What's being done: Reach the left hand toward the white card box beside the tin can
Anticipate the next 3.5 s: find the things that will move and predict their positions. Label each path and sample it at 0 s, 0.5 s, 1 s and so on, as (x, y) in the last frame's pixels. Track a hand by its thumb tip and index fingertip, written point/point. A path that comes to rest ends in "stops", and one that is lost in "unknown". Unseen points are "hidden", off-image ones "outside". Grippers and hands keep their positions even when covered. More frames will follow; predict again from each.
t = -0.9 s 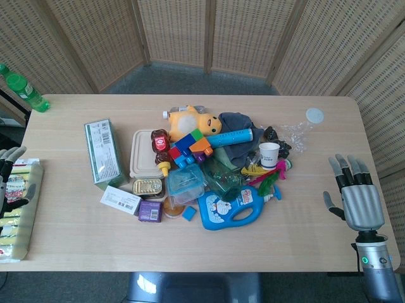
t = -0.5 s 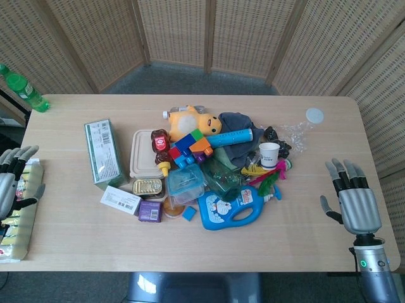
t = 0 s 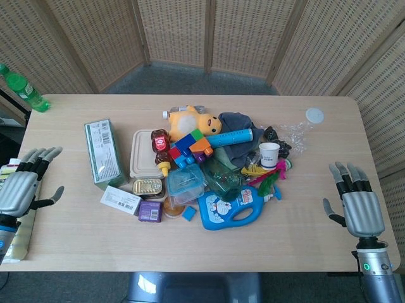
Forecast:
white card box: (121, 201) (121, 201) (121, 201) (121, 201) (121, 201) (121, 203) (122, 200) (114, 173)
left hand: (63, 187)/(61, 148) (97, 208)/(106, 170) (113, 227)/(125, 191) (116, 225)/(127, 189) (119, 224)/(128, 187) (119, 217)/(128, 189) (118, 209)/(127, 186) (110, 185)/(116, 158)
right hand: (325, 199)/(331, 165) (326, 201)/(332, 167) (330, 202)/(337, 168) (332, 203)/(340, 168) (335, 204)/(343, 169) (341, 205)/(351, 170) (342, 206)/(352, 171) (338, 207)/(348, 172)

